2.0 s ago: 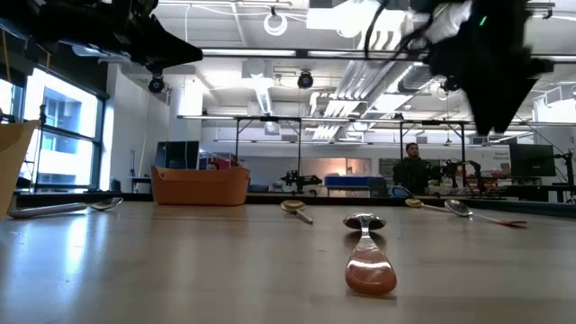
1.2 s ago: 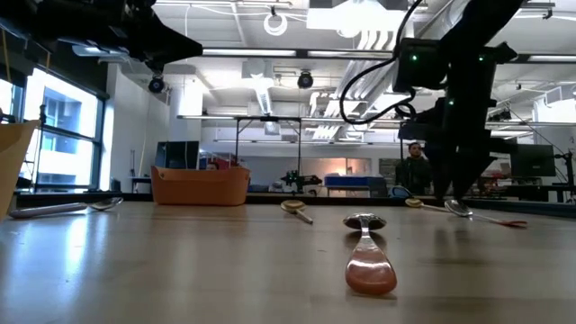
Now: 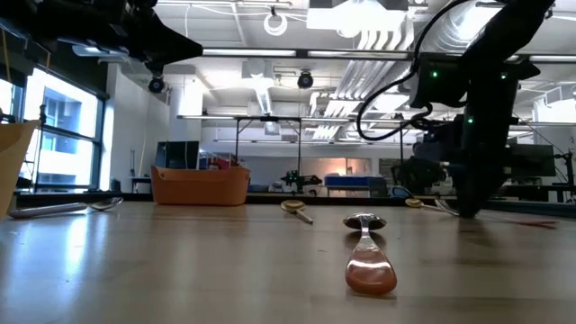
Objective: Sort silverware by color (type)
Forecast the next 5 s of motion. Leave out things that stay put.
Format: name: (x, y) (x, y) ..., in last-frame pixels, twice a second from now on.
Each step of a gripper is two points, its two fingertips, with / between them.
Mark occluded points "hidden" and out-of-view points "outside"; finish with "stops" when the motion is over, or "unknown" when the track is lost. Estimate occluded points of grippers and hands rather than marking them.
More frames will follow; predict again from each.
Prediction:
metal spoon with red handle: (492, 215) (367, 154) (313, 52) (313, 44) (308, 43) (266, 41) (165, 28) (56, 24) (7, 59) (11, 101) hidden
robot's left gripper: (201, 51)/(201, 49) (212, 54)/(211, 52) (256, 58)/(254, 53) (312, 33)/(311, 22) (320, 21)/(320, 21) (286, 27)/(286, 27) (182, 44)/(181, 44) outside outside outside outside
robot's right gripper: (472, 225)/(474, 225) (349, 144)/(349, 144) (305, 25)/(305, 25) (307, 8)/(307, 8) (307, 0)/(307, 0) (308, 2)/(306, 8) (306, 48)/(307, 50) (307, 61)/(308, 61) (308, 66)/(308, 66) stops

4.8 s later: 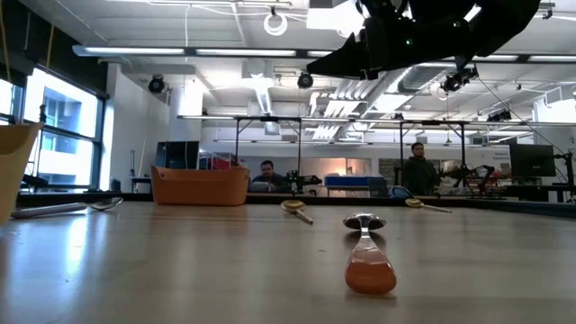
wooden spoon: (296, 211) (296, 211) (296, 211) (296, 211) (296, 211) (296, 211) (296, 211) (296, 211) (286, 192) (260, 145) (244, 116)
robot's left gripper: outside outside outside (205, 120)/(204, 120) (248, 116)/(248, 116) (239, 108)/(239, 108) (238, 107)/(238, 107) (239, 107)/(239, 107) (241, 112)/(241, 110) (243, 125)/(244, 119) (259, 105)/(260, 99)
robot's right gripper: (309, 68)/(309, 68) (310, 71)/(310, 71) (370, 97)/(374, 96) (409, 141)/(416, 139) (353, 172)/(360, 174) (302, 189)/(312, 192) (298, 201)/(306, 207) (292, 196)/(295, 201) (284, 187)/(284, 187) (260, 104)/(260, 104) (248, 78)/(248, 78)

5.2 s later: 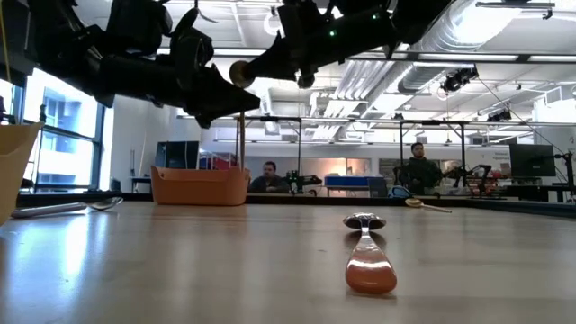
wooden spoon: (242, 112) (231, 103) (208, 120) (203, 153) (202, 167) stops
robot's left gripper: (259, 103)/(259, 102) (249, 101)/(249, 101) (220, 124)/(220, 124) (215, 165)/(215, 165) (207, 177)/(206, 177) (210, 159)/(208, 160) (180, 99)/(180, 99) (180, 159)/(180, 159) (178, 178)/(178, 178) (169, 181)/(169, 181) (174, 168)/(174, 168)
robot's right gripper: (246, 71)/(246, 71) (275, 63)/(281, 66) (371, 85)/(371, 85) (373, 92)/(373, 92) (367, 91)/(367, 91) (366, 93)/(366, 93) (343, 93)/(343, 93) (326, 81)/(326, 81) stops

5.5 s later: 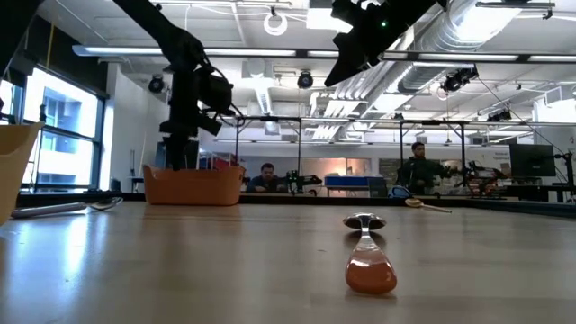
wooden spoon: (195, 167) (195, 167) (195, 167) (195, 167) (203, 158) (209, 157) (214, 152) hidden hidden hidden hidden
robot's left gripper: (176, 168)/(174, 169) (171, 175)/(168, 176) (166, 189)/(163, 190) (163, 186)/(162, 186) (174, 161)/(174, 161) (191, 161)/(191, 161) (196, 161)/(196, 161) (185, 168)/(185, 168) (176, 176)/(176, 177) (180, 178)/(180, 178) (184, 180)/(184, 180)

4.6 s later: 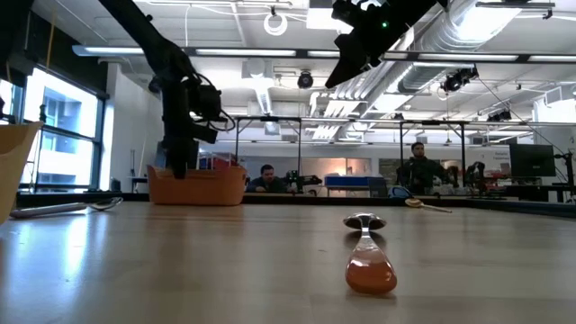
metal spoon with purple handle: (66, 208) (66, 208) (66, 208) (66, 208) (66, 208) (65, 208) (83, 202) (191, 172) (276, 116) (284, 108) (308, 91)
robot's left gripper: (180, 182)/(179, 182) (184, 178)/(184, 179) (174, 145)/(173, 145) (118, 151)/(118, 151) (128, 182)/(125, 180) (113, 207)/(104, 207) (110, 196)/(110, 196) (179, 137)/(179, 137) (234, 99)/(234, 99) (243, 82)/(243, 82) (249, 68)/(249, 67)
robot's right gripper: (328, 85)/(328, 85) (328, 85)/(328, 85) (338, 85)/(338, 85) (336, 104)/(336, 104) (334, 89)/(334, 89) (334, 90)/(334, 90) (334, 90)/(334, 90) (338, 98)/(338, 98) (312, 108)/(315, 112) (279, 106)/(286, 114) (285, 107)/(286, 108)

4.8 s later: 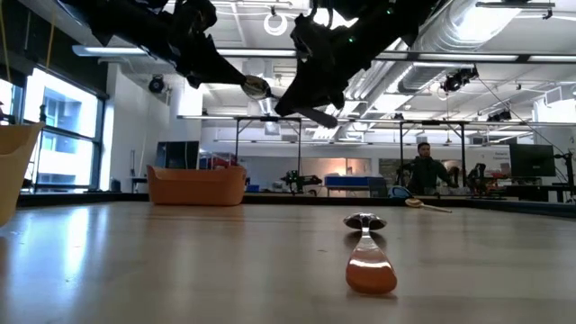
metal spoon with purple handle: (289, 103) (337, 74) (522, 61) hidden hidden hidden hidden hidden hidden hidden hidden
robot's left gripper: (244, 80)/(244, 80) (248, 53)/(249, 48) (241, 62)/(242, 58) (241, 64)/(242, 59) (241, 68)/(241, 63) (241, 66)/(241, 61) (241, 67)/(241, 62) (241, 71)/(240, 66) (240, 77)/(239, 73) stops
robot's right gripper: (278, 111)/(279, 113) (325, 88)/(326, 89) (543, 66)/(545, 69) outside outside outside outside (447, 81)/(447, 81) (389, 130)/(389, 130) (426, 175)/(428, 175) (425, 206)/(439, 205)

